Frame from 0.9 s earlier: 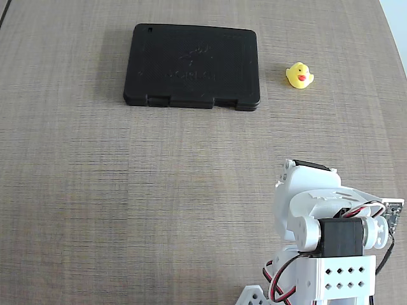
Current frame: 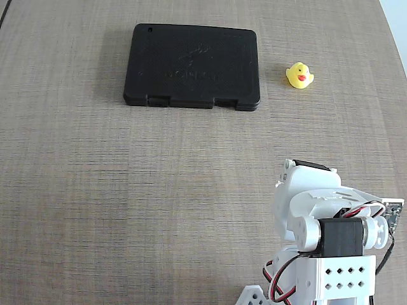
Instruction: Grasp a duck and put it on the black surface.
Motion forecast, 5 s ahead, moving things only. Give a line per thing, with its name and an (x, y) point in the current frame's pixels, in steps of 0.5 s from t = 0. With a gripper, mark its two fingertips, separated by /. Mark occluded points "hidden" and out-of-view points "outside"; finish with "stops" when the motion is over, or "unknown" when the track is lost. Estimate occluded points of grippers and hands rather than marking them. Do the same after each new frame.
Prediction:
yellow rubber duck: (300, 76) (300, 76) (300, 76) (300, 76) (300, 80) (301, 85) (301, 85) (299, 86) (298, 87) (246, 38) (204, 52)
gripper: (281, 180)/(281, 180) (286, 141)/(286, 141) (308, 88)/(317, 58) (302, 90)/(312, 61) (292, 88)/(300, 59) (291, 84)/(291, 83) (291, 85)/(296, 64) (299, 96)/(305, 75) (300, 92)/(302, 86) (265, 37)/(266, 30) (201, 64)/(200, 57)

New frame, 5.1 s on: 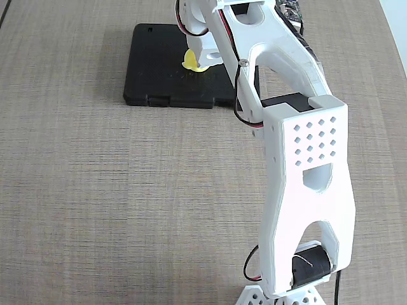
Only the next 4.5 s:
gripper: (201, 65)/(201, 58) (201, 65)/(200, 52) (233, 44)/(234, 12) (314, 83)/(315, 81) (299, 155)/(299, 155) (280, 163)/(280, 163) (280, 170)/(280, 170) (279, 174)/(279, 174) stops

